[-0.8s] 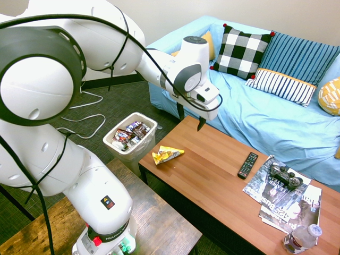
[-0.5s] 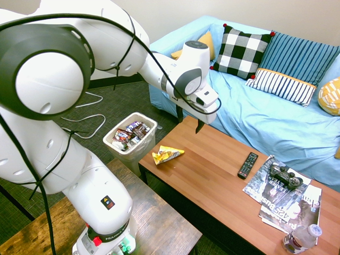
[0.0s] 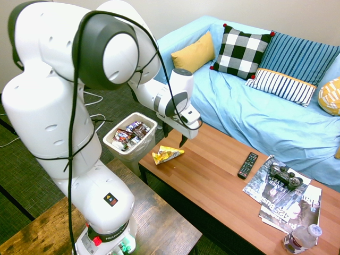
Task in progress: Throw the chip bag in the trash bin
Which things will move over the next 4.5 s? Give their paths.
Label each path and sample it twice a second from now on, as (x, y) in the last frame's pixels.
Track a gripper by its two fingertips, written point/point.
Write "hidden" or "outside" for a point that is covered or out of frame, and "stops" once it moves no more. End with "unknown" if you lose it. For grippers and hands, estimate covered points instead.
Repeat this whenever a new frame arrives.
yellow chip bag: (167, 155) (167, 155) (167, 154) (165, 154) (164, 153) (164, 145) (147, 128) (132, 115) (127, 116) (127, 117)
gripper: (181, 146)/(168, 136) (172, 157)/(160, 147) (170, 157)/(159, 147) (169, 157)/(159, 147) (168, 153)/(162, 147) (165, 143)/(164, 142) (147, 122)/(147, 122) (130, 111)/(130, 111) (125, 114)/(125, 114) (127, 115)/(125, 115)

